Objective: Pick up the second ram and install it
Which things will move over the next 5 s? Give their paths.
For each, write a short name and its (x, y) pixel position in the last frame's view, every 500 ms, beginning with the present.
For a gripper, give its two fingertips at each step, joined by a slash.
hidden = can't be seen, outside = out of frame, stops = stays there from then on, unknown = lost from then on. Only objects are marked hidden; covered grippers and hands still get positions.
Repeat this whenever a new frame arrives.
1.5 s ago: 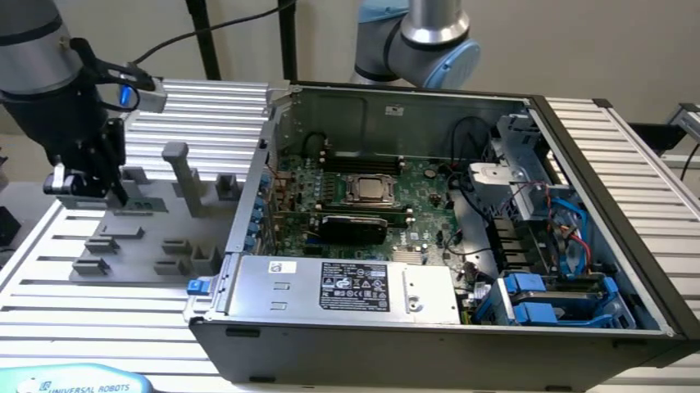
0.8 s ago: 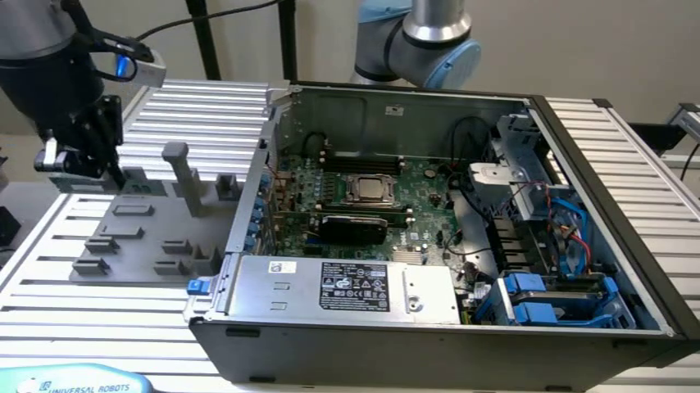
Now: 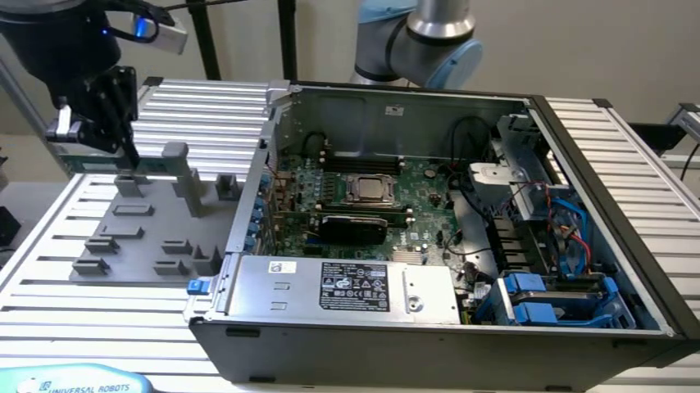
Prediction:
green RAM stick: (122, 165) (137, 153) (152, 141) (166, 129) (187, 128) (209, 128) (229, 128) (248, 128) (270, 128) (294, 128) (318, 129)
gripper: (130, 163)/(129, 165) (143, 149)/(142, 151) (157, 134)/(156, 136) (175, 126)/(174, 128) (196, 124)/(195, 126) (218, 125)/(218, 126) (240, 125)/(239, 127) (262, 125)/(261, 127) (283, 125)/(283, 127) (304, 125)/(304, 127) (325, 126)/(325, 128)

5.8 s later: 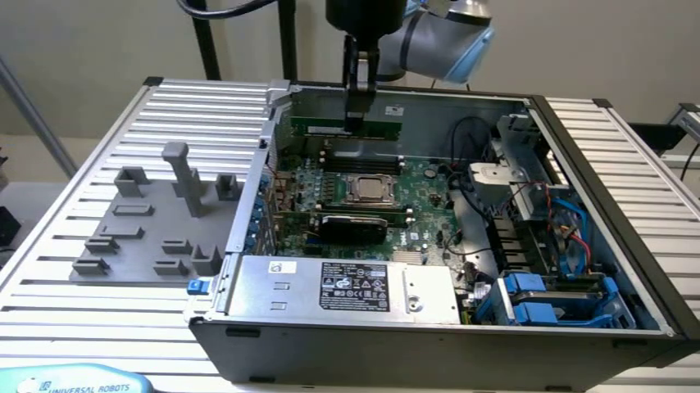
green RAM stick: (346, 129) (357, 128) (365, 129) (369, 133) (373, 137) (373, 137) (373, 138) (373, 138) (373, 140) (372, 144) (371, 150)
gripper: (352, 125)/(352, 127) (364, 124)/(364, 126) (372, 126)/(372, 127) (377, 130)/(377, 132) (379, 134)/(379, 136) (379, 134)/(379, 136) (379, 134)/(379, 136) (379, 134)/(379, 136) (379, 136)/(379, 138) (378, 141)/(378, 143) (377, 147)/(377, 148)

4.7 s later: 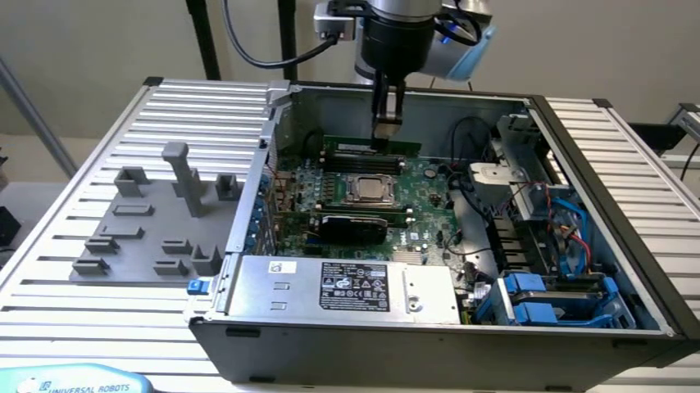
green RAM stick: (372, 146) (371, 152) (370, 156) (369, 162) (369, 167) (368, 171) (367, 176) (367, 180) (366, 186) (366, 191) (366, 196)
gripper: (378, 143)/(378, 145) (377, 149)/(377, 150) (376, 154)/(376, 155) (375, 158)/(376, 160) (374, 165)/(375, 167) (374, 170)/(374, 171) (373, 174)/(373, 176) (372, 179)/(373, 180) (372, 183)/(372, 185) (371, 188)/(371, 190) (371, 192)/(371, 194)

